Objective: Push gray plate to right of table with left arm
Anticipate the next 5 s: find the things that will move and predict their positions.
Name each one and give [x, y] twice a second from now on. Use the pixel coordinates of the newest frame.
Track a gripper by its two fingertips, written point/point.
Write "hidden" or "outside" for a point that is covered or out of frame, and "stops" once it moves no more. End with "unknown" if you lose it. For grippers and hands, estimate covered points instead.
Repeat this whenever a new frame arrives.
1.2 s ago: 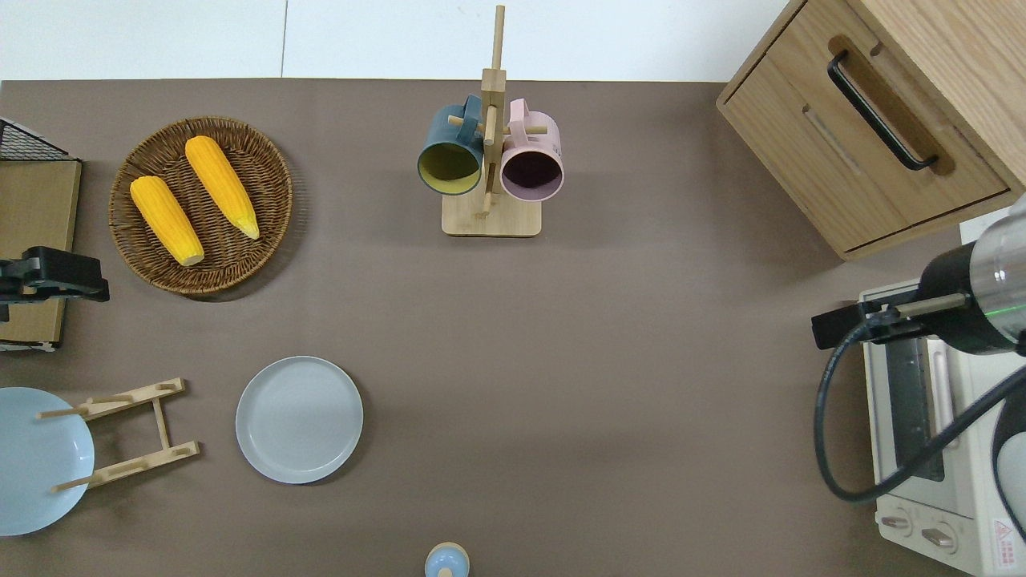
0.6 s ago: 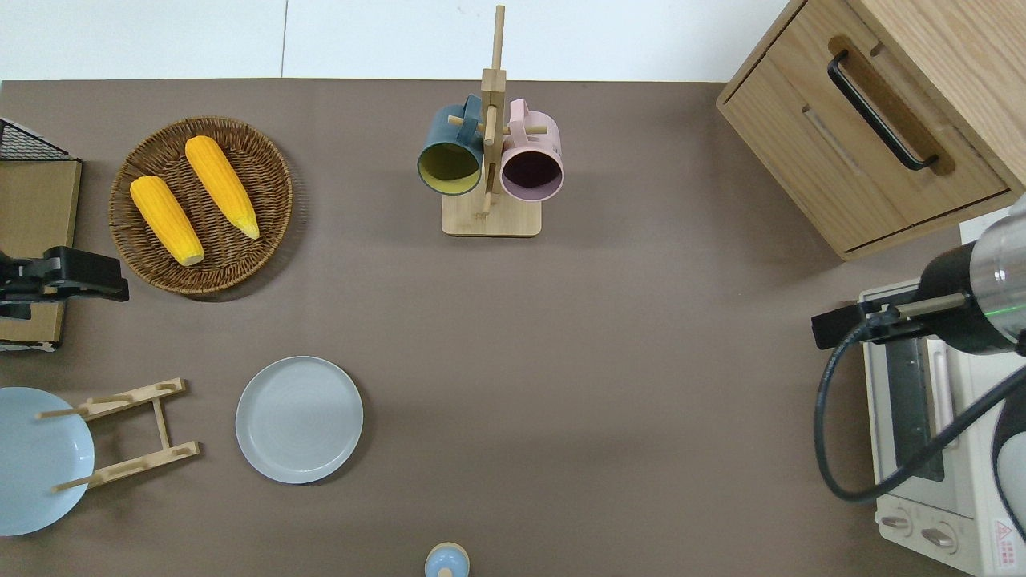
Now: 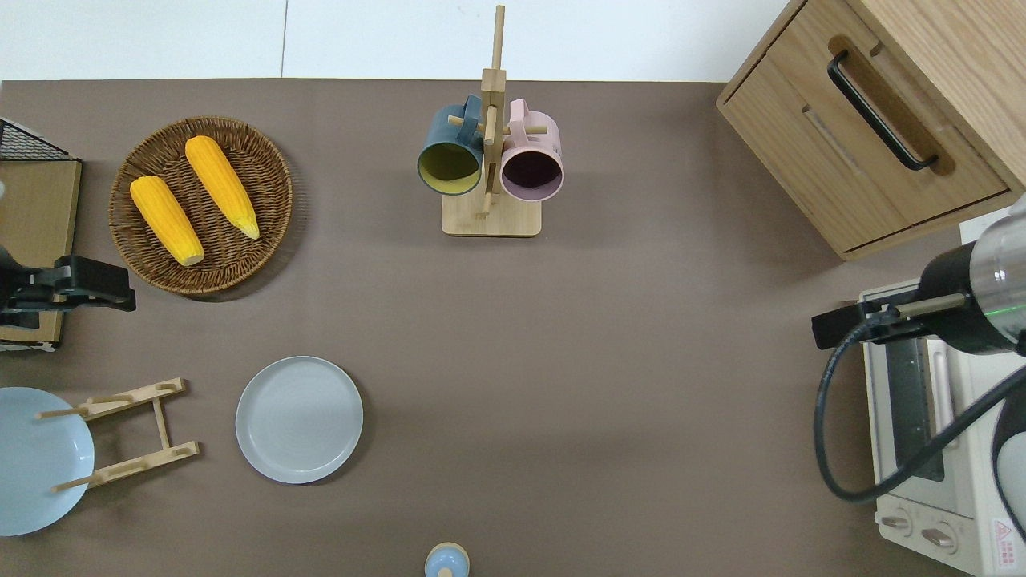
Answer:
gray plate: [300, 420] [300, 420] [300, 420] [300, 420] [300, 420] [300, 420] [300, 420] [300, 419] [301, 412] [303, 408] [324, 403]
left gripper: [133, 293]/[133, 306] [155, 322]/[155, 334] [176, 348]/[176, 361] [195, 362]/[195, 374] [201, 368]/[201, 379] [226, 387]/[227, 398] [252, 406]/[253, 417] [265, 406]/[266, 417] [265, 406]/[266, 417] [267, 405]/[268, 417] [290, 403]/[293, 416]

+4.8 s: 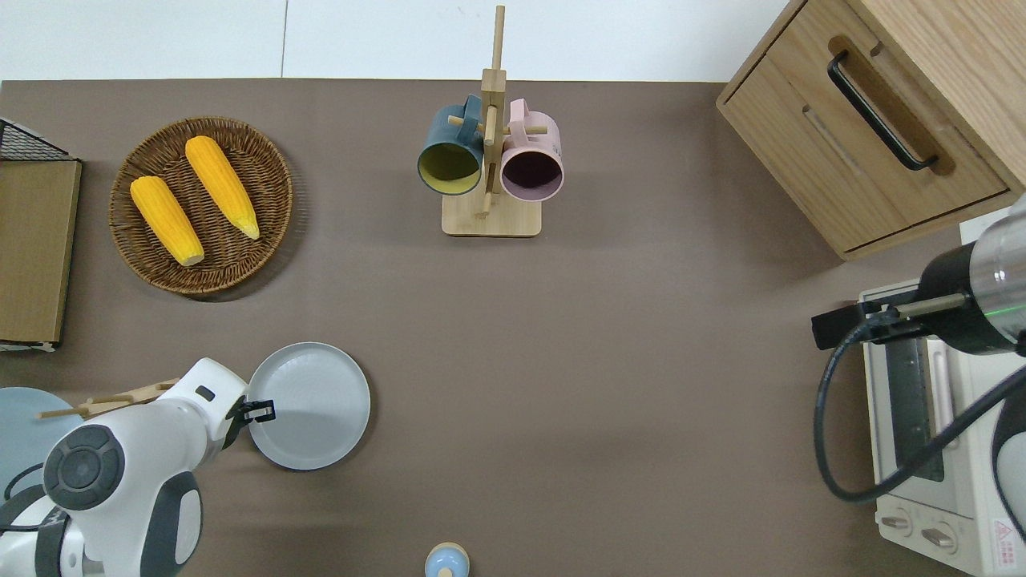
gray plate: [308, 406] [355, 401] [479, 407] [511, 401] [543, 395] [556, 393] stops
left gripper: [273, 404]/[274, 417] [323, 403]/[327, 416] [460, 417]/[467, 428] [491, 411]/[498, 421] [522, 406]/[529, 415] [533, 402]/[542, 410] [532, 391]/[540, 399] [522, 372]/[530, 380] [478, 323]/[485, 334] [409, 291]/[414, 304] [323, 270]/[325, 286]

